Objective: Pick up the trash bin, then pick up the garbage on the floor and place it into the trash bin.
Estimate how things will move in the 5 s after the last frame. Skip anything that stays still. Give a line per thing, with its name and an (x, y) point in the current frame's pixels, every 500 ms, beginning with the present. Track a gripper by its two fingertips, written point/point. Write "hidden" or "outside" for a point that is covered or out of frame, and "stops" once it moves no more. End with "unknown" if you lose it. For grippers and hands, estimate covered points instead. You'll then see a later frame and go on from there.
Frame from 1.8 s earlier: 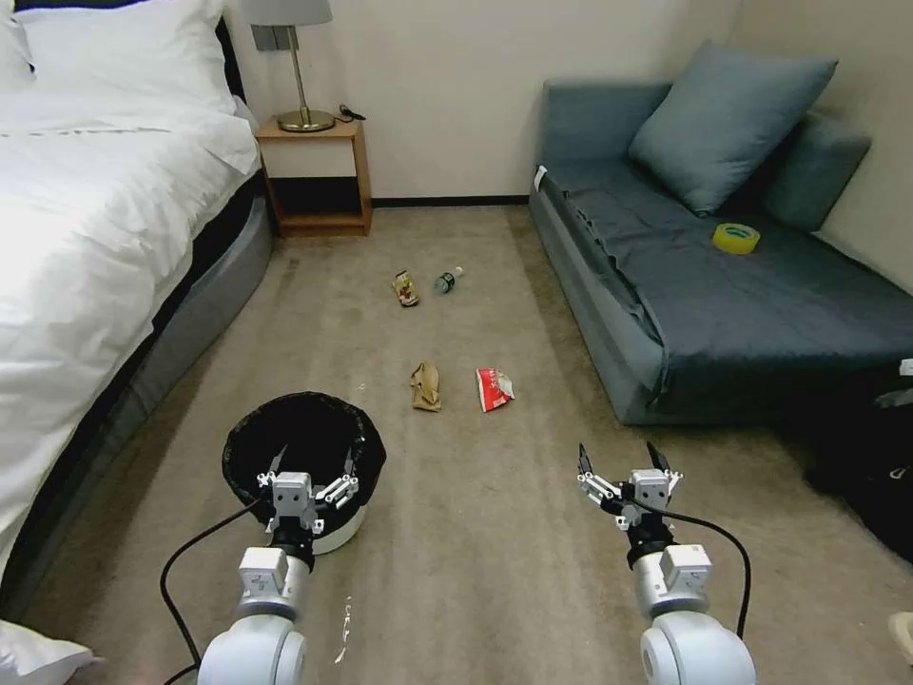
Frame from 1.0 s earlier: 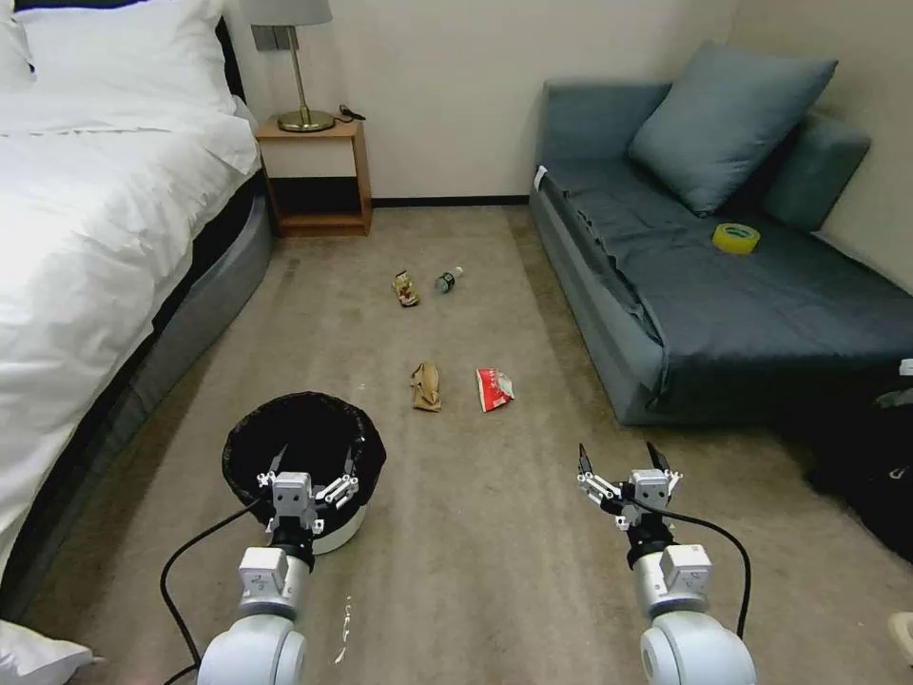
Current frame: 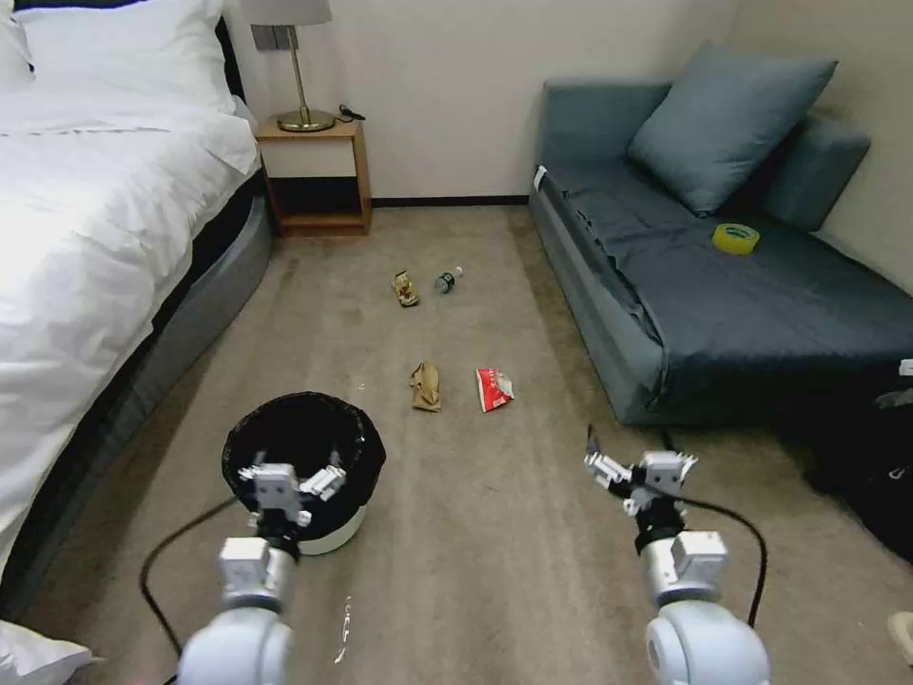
white trash bin with black liner: (304, 469) (304, 469) (304, 469) (304, 469) (304, 469) (304, 469) (306, 469) (307, 469) (291, 461) (249, 455) (245, 457)
robot's left gripper: (260, 444)/(327, 442) (189, 427)/(264, 416) (154, 454)/(226, 431) (171, 447)/(231, 420) (184, 473)/(238, 444) (197, 481)/(248, 452) (225, 474)/(262, 453) (241, 471)/(251, 465) (231, 469)/(232, 468) (164, 454)/(166, 453) (166, 460)/(168, 459)
robot's right gripper: (668, 423)/(597, 423) (706, 397)/(625, 390) (701, 397)/(621, 390) (694, 393)/(616, 388) (686, 390)/(609, 385) (682, 386)/(606, 382) (685, 386)/(608, 381) (685, 385)/(609, 381) (688, 376)/(611, 372) (692, 367)/(614, 365) (678, 367)/(601, 370)

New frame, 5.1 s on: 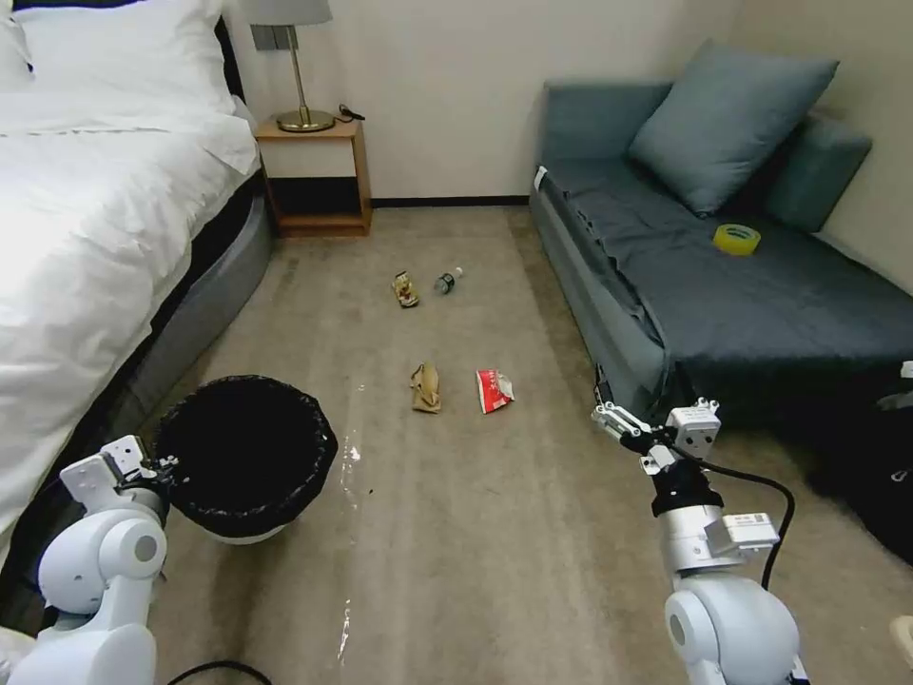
red and white snack bag: (494, 390) (496, 418) (500, 454) (504, 493) (507, 527) (508, 541) (509, 549) (509, 549) (509, 549) (518, 540) (529, 528)
crumpled brown paper bag: (425, 388) (424, 415) (421, 452) (418, 492) (416, 525) (415, 538) (414, 547) stops
small plastic bottle with green label: (448, 281) (448, 295) (448, 314) (447, 334) (447, 351) (447, 358) stops
robot's right gripper: (677, 368)/(600, 371) (674, 370)/(597, 374) (665, 373)/(590, 378) (660, 373)/(586, 379) (657, 373)/(584, 379) (620, 406)/(557, 404) (539, 488)/(489, 492) (545, 529)/(498, 538) (550, 531)/(506, 543) (541, 534)/(519, 541) (537, 530)/(537, 531)

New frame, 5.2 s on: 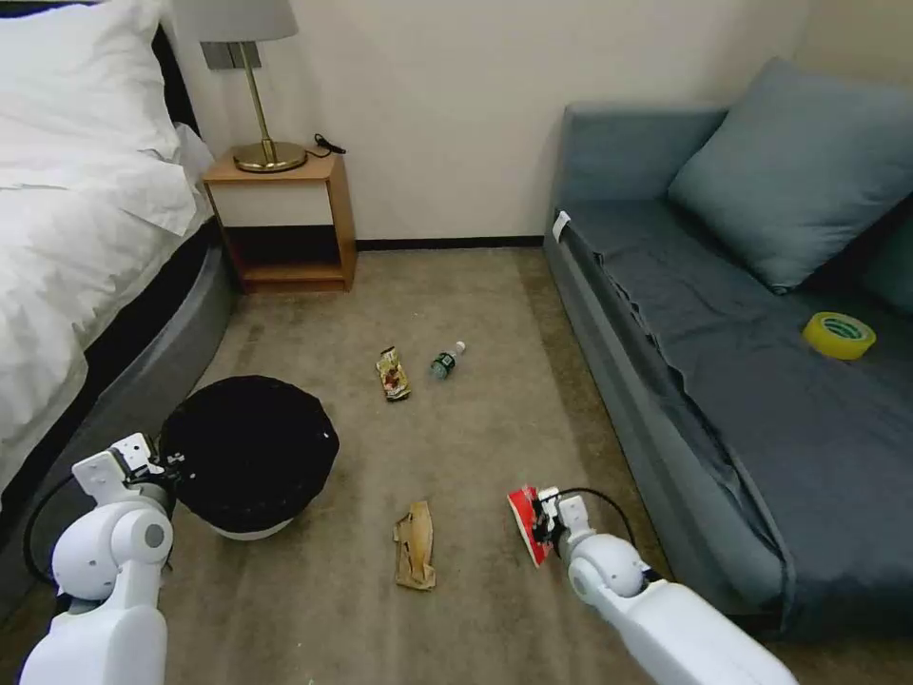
white trash bin with black liner: (250, 457) (270, 461) (276, 463) (276, 463) (269, 461) (262, 459) (259, 462) stops
red and white snack bag: (534, 524) (398, 450) (285, 452) (276, 468) (279, 479) (278, 486) (276, 489) stops
crumpled brown paper bag: (414, 547) (414, 547) (414, 547) (414, 547) (414, 547) (414, 547) (414, 547) (414, 547) (413, 546) (408, 539) (402, 530)
robot's left gripper: (175, 458)/(177, 457) (202, 462)/(203, 461) (208, 466)/(210, 465) (206, 466)/(208, 465) (194, 465)/(196, 464) (180, 461)/(182, 460) (180, 467)/(182, 466) stops
robot's right gripper: (539, 512)/(539, 512) (387, 406)/(387, 406) (303, 437)/(303, 437) (297, 431)/(270, 445) (390, 378)/(336, 401) (432, 468)/(386, 495) (440, 508)/(398, 539) (448, 524)/(410, 556) (443, 527)/(406, 560) (425, 537)/(405, 554) (415, 539)/(415, 540)

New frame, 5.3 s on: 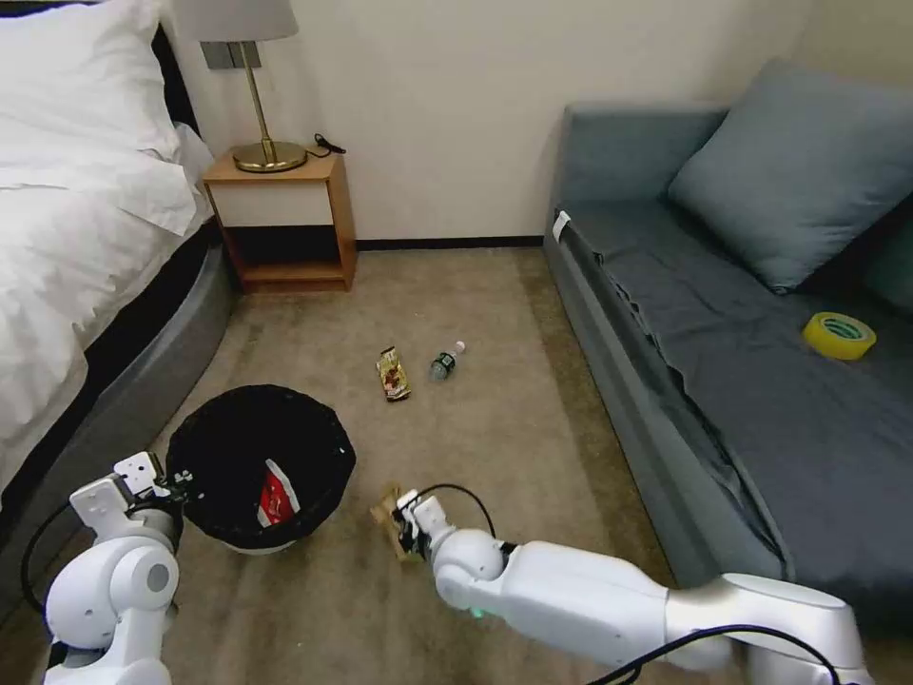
crumpled brown paper bag: (398, 524) (331, 463) (274, 426) (261, 488) (244, 507) (240, 508) (238, 507) (236, 506) (235, 505) stops
small plastic bottle with green label: (447, 363) (447, 363) (447, 363) (447, 363) hidden (447, 363) (446, 372) (445, 382) (445, 404) (445, 442) (445, 480)
robot's right gripper: (410, 511)/(409, 511) (392, 378)/(391, 378) (286, 430)/(285, 430) (289, 445)/(263, 462) (391, 296)/(330, 322) (628, 280)/(552, 293) (635, 377)/(557, 381) (625, 379)/(549, 383) (615, 376)/(540, 383) (602, 376)/(530, 385) (597, 378)/(525, 387)

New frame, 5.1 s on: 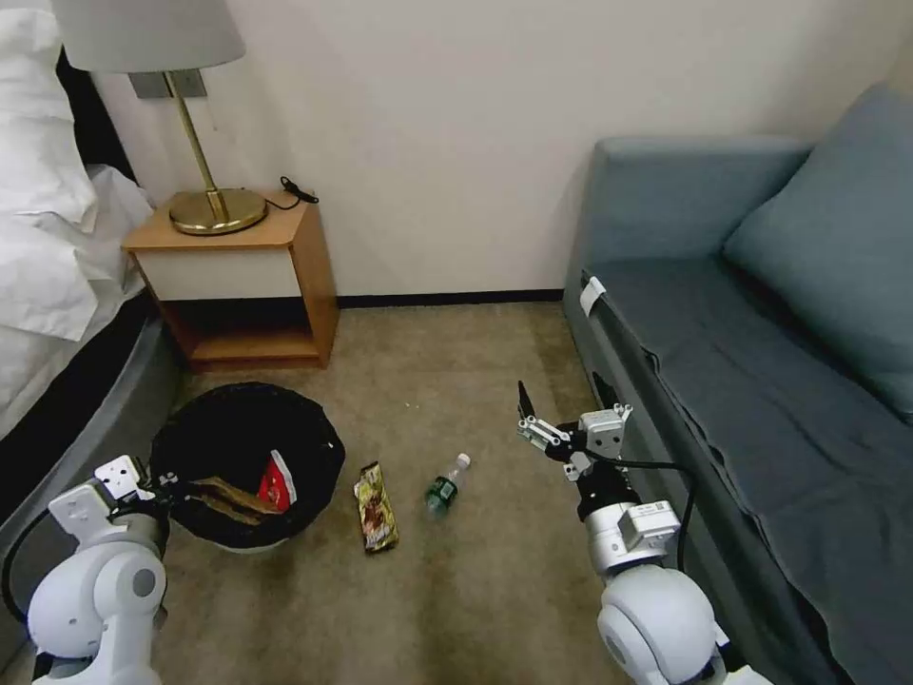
white trash bin with black liner: (247, 467) (247, 469) (242, 473) (235, 478) (232, 484) (233, 485) (234, 489) (238, 491) stops
red and white snack bag: (275, 484) (275, 487) (271, 491) (265, 495) (261, 501) (262, 502) (263, 505) (266, 508) stops
crumpled brown paper bag: (230, 501) (230, 503) (226, 507) (220, 512) (215, 518) (216, 519) (218, 522) (220, 525) stops
small plastic bottle with green label: (445, 488) (445, 498) (445, 510) (445, 524) stops
robot's left gripper: (168, 475)/(170, 474) (168, 477)/(170, 476) (162, 480)/(164, 479) (154, 489)/(157, 488) (149, 497)/(151, 495) (154, 495)/(156, 494) (152, 498)/(154, 497) (160, 502)/(162, 501) stops
robot's right gripper: (596, 378)/(525, 388) (569, 378)/(501, 391) (548, 377)/(482, 391) (454, 386)/(399, 393) (455, 435)/(408, 451) (468, 447)/(424, 469) (461, 421)/(447, 467) (440, 463)/(462, 507) (443, 483)/(470, 525) (440, 490)/(465, 531) (438, 503)/(460, 540)

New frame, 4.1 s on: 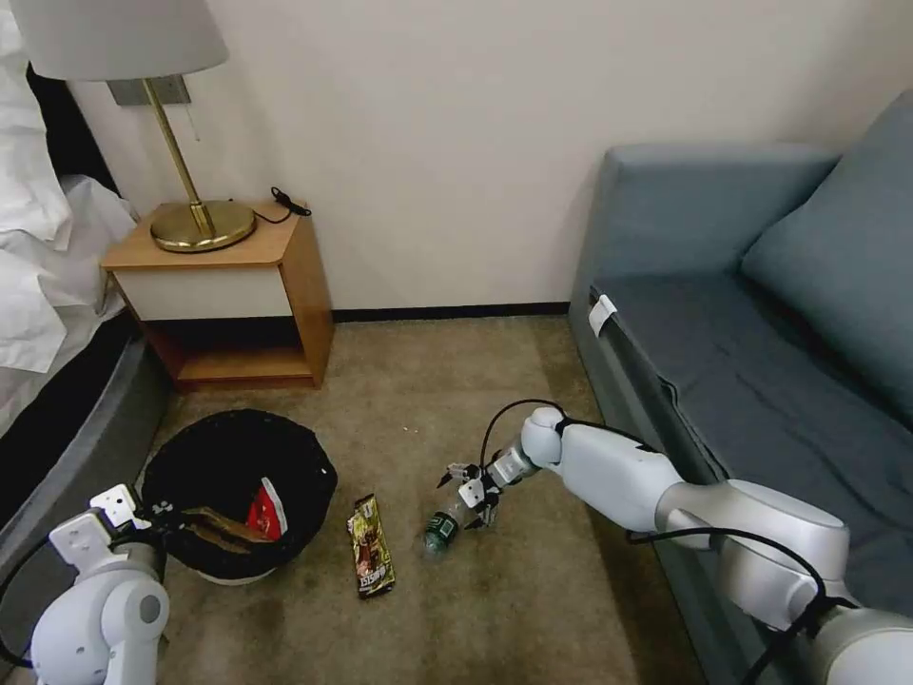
small plastic bottle with green label: (445, 524) (445, 524) (445, 524) (444, 527) (439, 514) (358, 489) (277, 464) (240, 460) (271, 486) stops
robot's right gripper: (442, 485)/(468, 526) (441, 493)/(466, 533) (437, 505)/(459, 541) (440, 519)/(451, 539) (435, 506)/(439, 513) (371, 387)/(372, 395) (236, 412)/(235, 423) (242, 448)/(239, 469) (254, 415)/(245, 473) (310, 325)/(283, 380) (407, 405)/(375, 445)

